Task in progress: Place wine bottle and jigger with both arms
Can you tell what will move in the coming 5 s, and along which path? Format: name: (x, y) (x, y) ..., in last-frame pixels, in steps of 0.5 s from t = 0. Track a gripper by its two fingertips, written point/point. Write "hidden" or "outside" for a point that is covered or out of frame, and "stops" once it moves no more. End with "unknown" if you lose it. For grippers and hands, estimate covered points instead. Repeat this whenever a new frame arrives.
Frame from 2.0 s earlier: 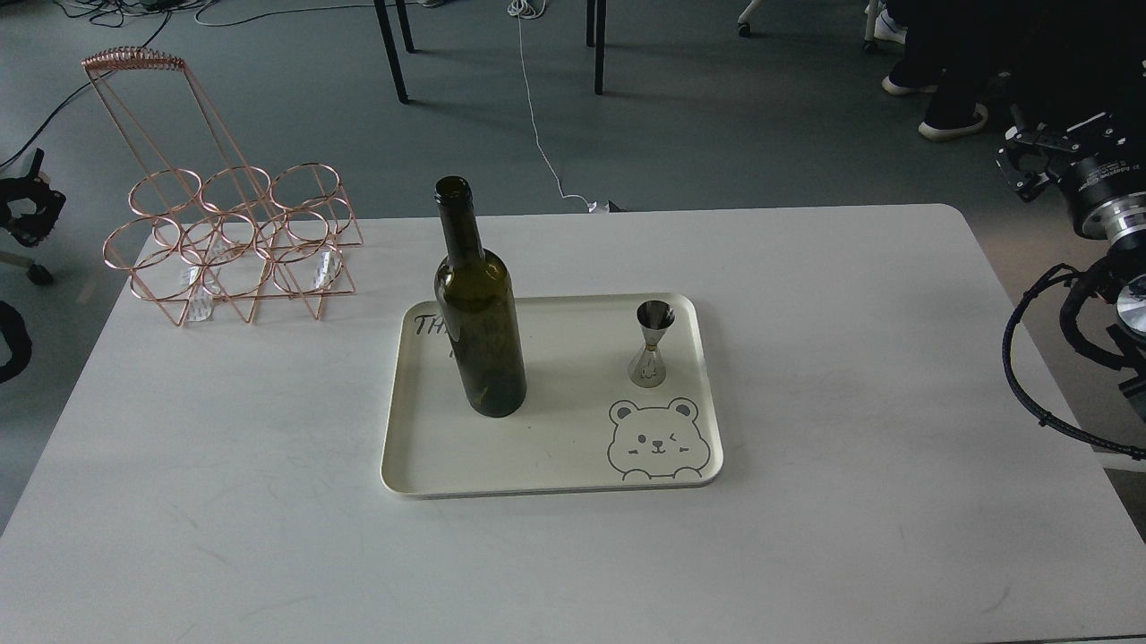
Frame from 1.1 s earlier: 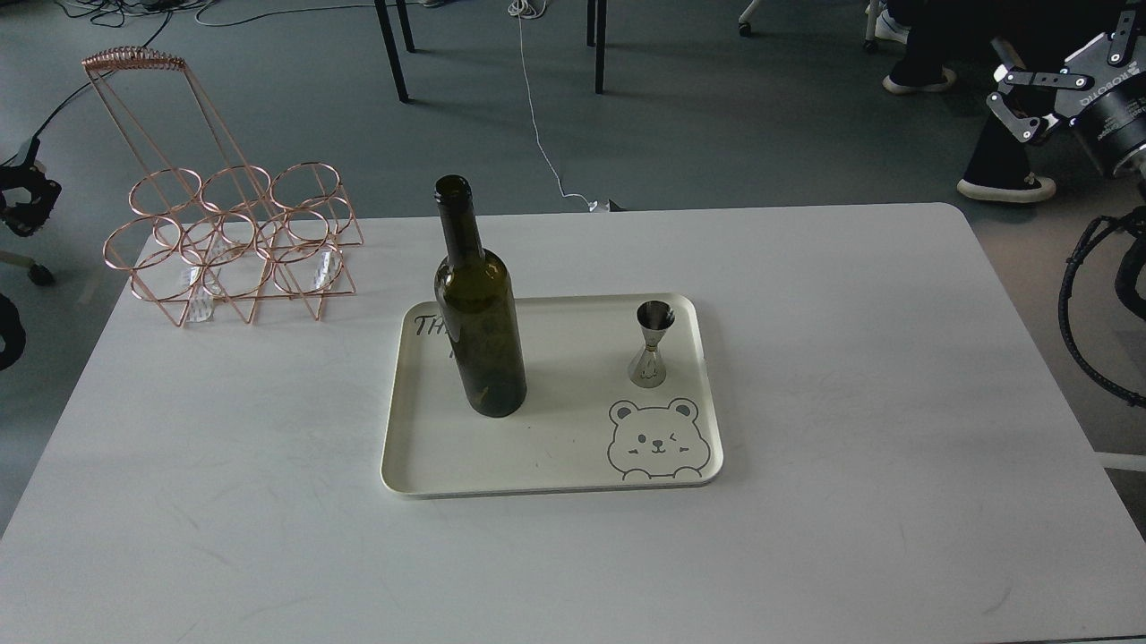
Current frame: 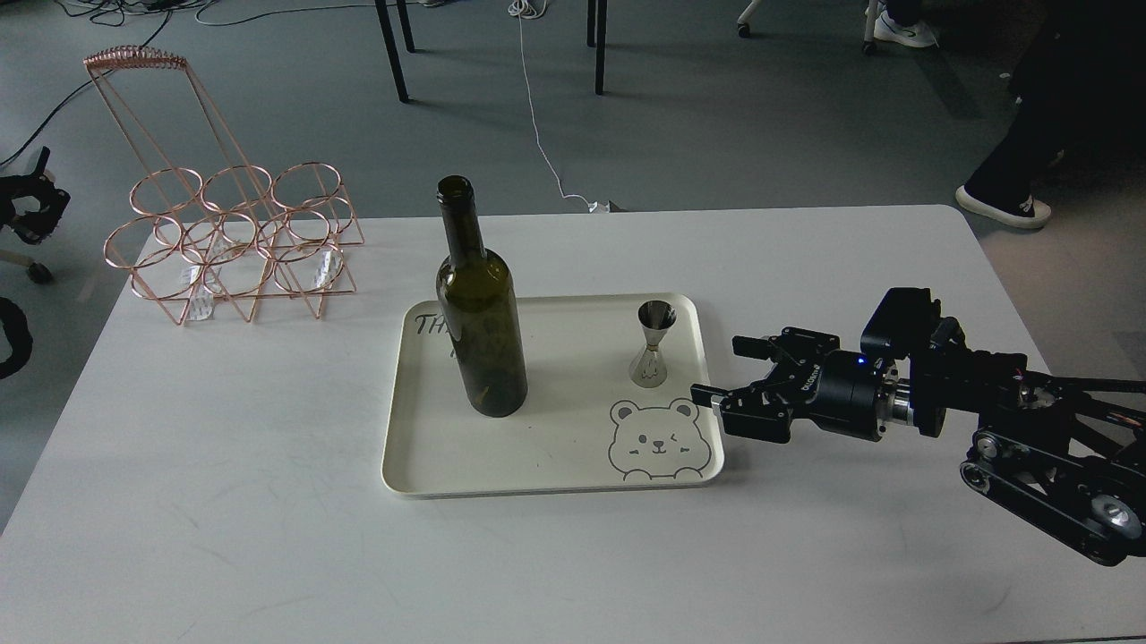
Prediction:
steel jigger: (652, 343) (652, 343) (652, 343) (652, 343) (652, 343) (643, 352) (651, 290) (816, 249) (871, 307) (882, 346) (876, 351)
robot's left gripper: outside/(34, 148) outside/(24, 145) outside/(24, 143) outside/(26, 141) outside/(25, 148) outside/(23, 147) outside/(22, 147) outside stops
robot's right gripper: (695, 393)/(734, 351) (668, 376)/(703, 337) (649, 379)/(684, 338) (635, 360)/(664, 323) (629, 366)/(653, 336) (638, 356)/(642, 351) (633, 324)/(635, 322) (796, 225)/(798, 224) (879, 315)/(881, 314) (873, 345)/(883, 342) (856, 355)/(890, 344)

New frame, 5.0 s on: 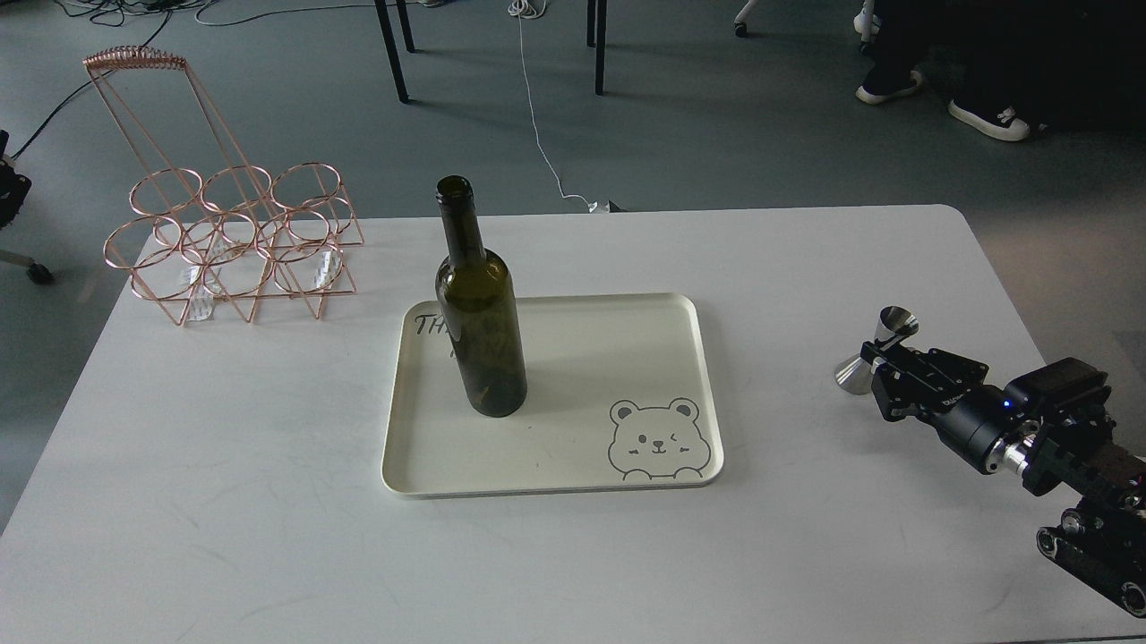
robot's left gripper: outside outside outside outside (294, 1)/(261, 43) (402, 142)/(340, 107) (441, 207)/(382, 158) (489, 241)/(434, 193) (496, 240)/(445, 201) (495, 228)/(469, 209) (482, 216)/(469, 207)
robot's right gripper: (857, 354)/(890, 344) (852, 371)/(905, 352) (935, 159)/(1001, 141) outside outside/(1007, 19) outside/(1009, 23) stops

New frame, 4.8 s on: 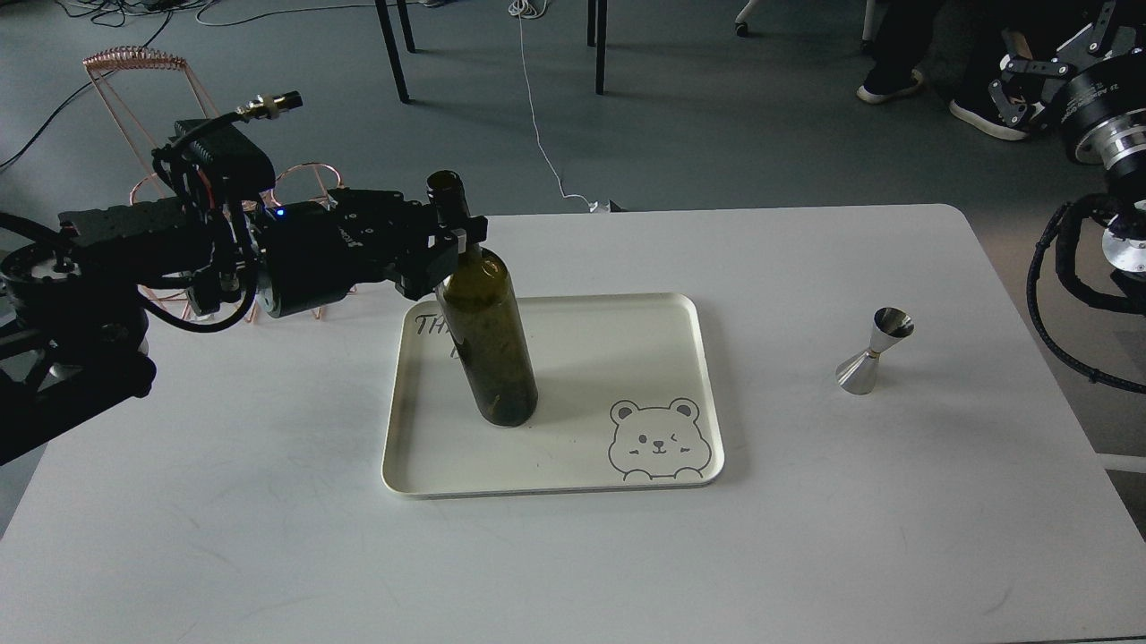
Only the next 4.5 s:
dark green wine bottle: (482, 311) (458, 263) (315, 164) (245, 113) (248, 122) (255, 145) (271, 182) (273, 199) stops
robot's left gripper: (483, 222)/(467, 210) (457, 170)/(447, 163) outside outside (207, 4)/(195, 0) (226, 16)/(212, 12) (260, 72)/(225, 63) (267, 57)/(199, 44) outside outside
robot's right gripper: outside/(1015, 23) outside/(1016, 20) outside/(1027, 6) outside/(1022, 6) outside/(1021, 7) outside/(1015, 9) outside/(1017, 12) outside/(1016, 13) outside/(1032, 8) outside/(1064, 52)

